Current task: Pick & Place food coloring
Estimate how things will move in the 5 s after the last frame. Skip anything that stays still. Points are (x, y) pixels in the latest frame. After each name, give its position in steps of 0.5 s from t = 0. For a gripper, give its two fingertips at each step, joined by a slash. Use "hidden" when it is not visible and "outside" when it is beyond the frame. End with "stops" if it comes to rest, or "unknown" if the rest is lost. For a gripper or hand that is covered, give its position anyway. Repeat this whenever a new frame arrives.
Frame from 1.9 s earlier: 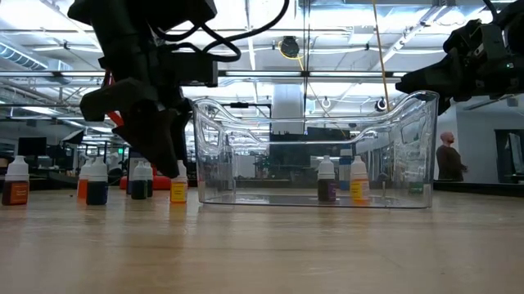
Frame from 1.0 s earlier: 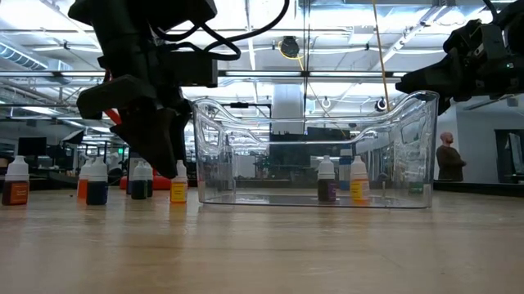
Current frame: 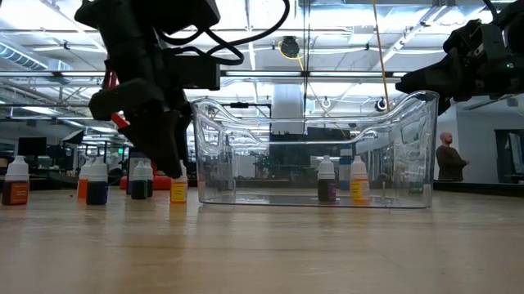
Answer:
yellow food coloring bottle: (178, 183) (178, 183) (178, 183) (179, 183) (181, 183) (179, 179) (167, 142) (184, 58) (251, 58) (270, 154) (290, 171)
robot's left gripper: (192, 174)/(185, 179) (190, 175)/(182, 180) (190, 175)/(182, 180) (190, 175)/(182, 180) (189, 176)/(186, 178) (185, 178)/(183, 178) (175, 134)/(172, 134) (195, 41)/(193, 39) (257, 52)/(257, 49) (276, 155)/(275, 155) (296, 161)/(297, 161)

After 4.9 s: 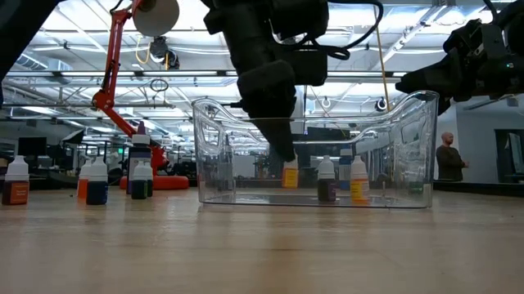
clear plastic bin: (317, 157) (312, 157) (308, 157) stops
robot's left gripper: (295, 160)/(296, 160) (298, 176)/(298, 176) (294, 177)/(297, 176) (291, 145)/(295, 141) (238, 77)/(235, 66) (159, 112)/(163, 106) (153, 144)/(168, 139) (146, 171)/(160, 172) (147, 176)/(160, 176) (148, 176)/(159, 176) (148, 177)/(155, 177)

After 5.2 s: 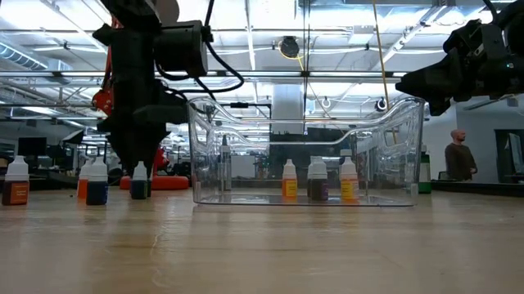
dark red food coloring bottle: (145, 181) (145, 181) (145, 181) (145, 181) (145, 181) (146, 181) (158, 167) (187, 124) (222, 68) (246, 95) (251, 154)
robot's left gripper: (138, 183)/(146, 184) (144, 183)/(152, 184) (144, 184)/(152, 184) (143, 184)/(150, 184) (146, 184)/(153, 184) (147, 184)/(154, 184) (157, 180)/(160, 180) (180, 117)/(182, 116) (232, 60)/(235, 57) (255, 95)/(258, 91) (259, 154)/(261, 153)

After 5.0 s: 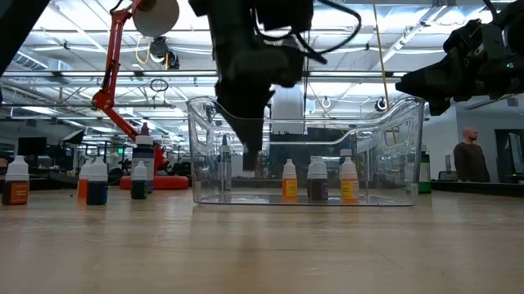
yellow food coloring bottle: (289, 180) (289, 180) (286, 179) (276, 173) (282, 177) (288, 180) stops
dark red food coloring bottle: (251, 154) (251, 174) (251, 175) (251, 174) (251, 174) (252, 177) stops
clear plastic bin: (305, 158) (305, 158) (301, 154) (287, 141) (296, 149) (303, 157) stops
robot's left gripper: (259, 154)/(261, 153) (261, 175)/(263, 175) (260, 175)/(262, 176) (259, 176)/(262, 176) (258, 176)/(261, 176) (259, 177)/(262, 176) (258, 177)/(264, 176) (271, 128)/(277, 123) (186, 59)/(188, 53) (109, 123)/(98, 121) (103, 161)/(89, 164)

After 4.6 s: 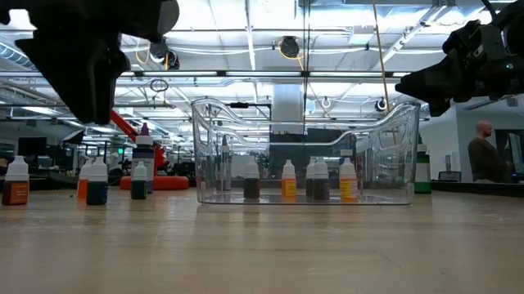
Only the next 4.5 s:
blue food coloring bottle: (97, 183) (97, 183) (97, 183) (97, 183) (97, 183) (96, 183) (95, 183) (95, 183) (96, 183) (105, 175)
robot's left gripper: (109, 129)/(95, 127) (104, 166)/(92, 170) (105, 177)/(91, 181) (107, 176)/(92, 181) (108, 176)/(93, 181) (107, 179)/(102, 181) (105, 180)/(98, 181) (105, 180)/(96, 182) (101, 181)/(95, 182) (109, 176)/(104, 178)

